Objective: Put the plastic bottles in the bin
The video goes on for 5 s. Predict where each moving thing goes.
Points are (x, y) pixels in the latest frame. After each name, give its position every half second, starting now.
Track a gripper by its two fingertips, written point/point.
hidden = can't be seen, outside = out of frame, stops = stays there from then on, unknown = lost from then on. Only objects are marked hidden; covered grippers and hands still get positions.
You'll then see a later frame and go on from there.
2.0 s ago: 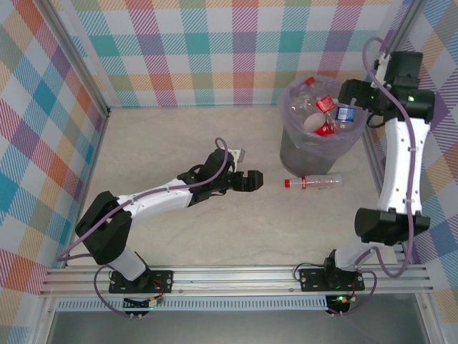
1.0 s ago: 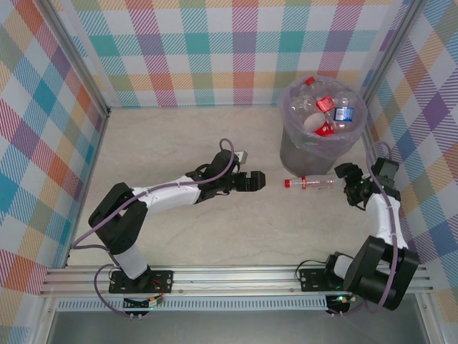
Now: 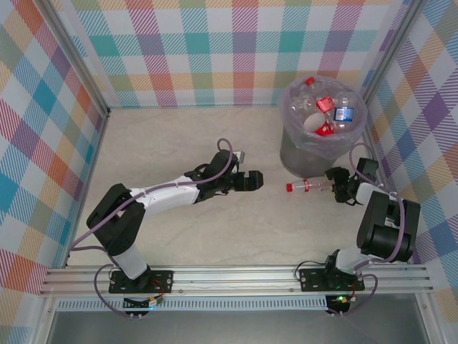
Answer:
slim clear bottle with red cap: (314, 184) (320, 183) (306, 170) (321, 111) (336, 53) (334, 71) (331, 89) (328, 90) (299, 93) (264, 104) (252, 110)
grey bin with purple liner: (319, 125) (319, 125) (319, 125) (319, 125) (319, 125) (318, 127) (317, 129) (312, 131) (294, 136) (275, 141) (270, 143)
clear bottle with blue label: (343, 113) (343, 113) (343, 113) (343, 113) (343, 113) (342, 115) (341, 118) (337, 119) (319, 121) (297, 121) (289, 120)
cola bottle with red label: (322, 99) (322, 99) (322, 99) (322, 99) (322, 99) (321, 101) (319, 104) (312, 106) (291, 115) (269, 126) (263, 128)
robot's left gripper: (239, 180)/(260, 179) (241, 175)/(262, 174) (234, 173)/(255, 171) (229, 173)/(250, 171) (220, 174)/(243, 172) (218, 174)/(240, 172) (218, 175)/(240, 174) (218, 175)/(240, 174) (206, 172)/(229, 169) (178, 168)/(201, 161) (179, 170)/(202, 163)
robot's right gripper: (327, 175)/(333, 189) (337, 170)/(344, 180) (315, 154)/(325, 159) (362, 34)/(381, 36) (341, 28)/(358, 27) (333, 58)/(348, 58) (328, 83)/(342, 83) (325, 87)/(339, 89) (300, 89)/(312, 91) (255, 96)/(266, 97) (265, 91)/(286, 92)

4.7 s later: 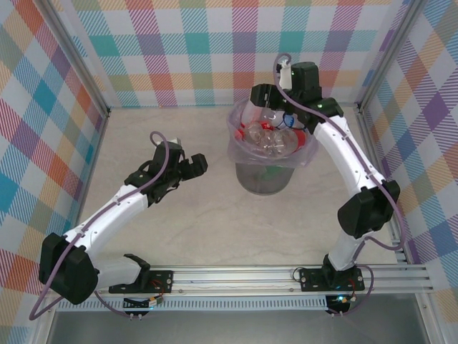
slim clear bottle with red cap: (253, 110) (251, 110) (250, 109) (250, 107) (249, 104) (249, 104) (248, 107) (244, 108) (236, 108) (229, 108) (228, 108)
grey bin with purple liner: (270, 143) (270, 143) (270, 142) (270, 142) (270, 141) (270, 141) (270, 141) (266, 141) (259, 141) (252, 141) (250, 141)
clear bottle with blue label: (289, 120) (289, 120) (289, 120) (289, 120) (290, 119) (291, 120) (293, 122) (290, 123) (283, 123) (276, 123) (274, 123)
cola bottle with red label: (263, 129) (263, 128) (262, 125) (261, 120) (260, 115) (258, 113) (257, 116) (252, 117) (244, 117) (236, 117) (235, 117)
robot's left gripper: (178, 168)/(201, 161) (182, 171)/(204, 164) (191, 148)/(212, 139) (200, 138)/(222, 131) (199, 143)/(221, 135) (186, 141)/(209, 133) (136, 160)/(161, 149) (122, 177)/(147, 164) (124, 181)/(149, 170) (135, 176)/(159, 169) (136, 172)/(160, 166)
robot's right gripper: (253, 94)/(269, 96) (276, 88)/(300, 87) (277, 137)/(303, 124) (285, 126)/(307, 119) (276, 132)/(294, 128) (273, 119)/(294, 116) (310, 114)/(329, 123) (289, 115)/(303, 125) (297, 112)/(313, 123) (313, 164)/(336, 172) (309, 168)/(332, 172)

